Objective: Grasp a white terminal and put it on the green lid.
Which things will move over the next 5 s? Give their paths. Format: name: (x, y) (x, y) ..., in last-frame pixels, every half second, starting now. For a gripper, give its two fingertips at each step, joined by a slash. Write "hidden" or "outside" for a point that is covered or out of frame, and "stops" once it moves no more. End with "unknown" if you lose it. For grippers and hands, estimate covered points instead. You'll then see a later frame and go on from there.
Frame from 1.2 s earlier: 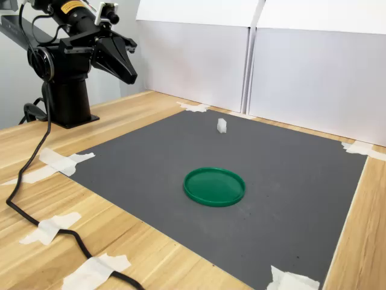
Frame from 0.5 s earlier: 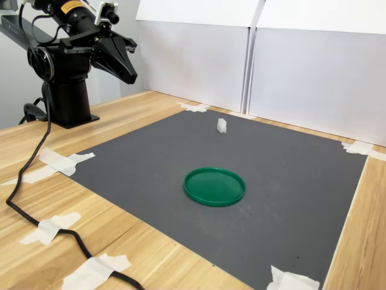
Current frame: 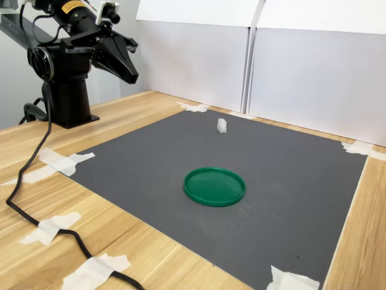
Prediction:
gripper: (134, 80)/(134, 80) (155, 59)/(155, 59) (155, 58)/(155, 58) (190, 54)/(190, 54) (193, 61)/(196, 62) (202, 71)/(215, 78) (208, 90)/(221, 98) (212, 111)/(225, 120) (216, 119)/(229, 130) (218, 119)/(227, 128) (218, 121)/(224, 127)

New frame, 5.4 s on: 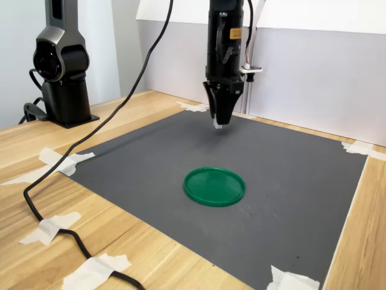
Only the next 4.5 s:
white terminal: (218, 121) (210, 120) (197, 147) (208, 165) (214, 172) (214, 176) stops
gripper: (217, 117)/(223, 123) (214, 113)/(218, 119) (196, 140)/(196, 150) (213, 159)/(214, 170) (214, 165)/(216, 179) (224, 147)/(226, 163) (241, 78)/(241, 78) (187, 48)/(187, 48) (134, 57)/(134, 57) (128, 70)/(128, 70)

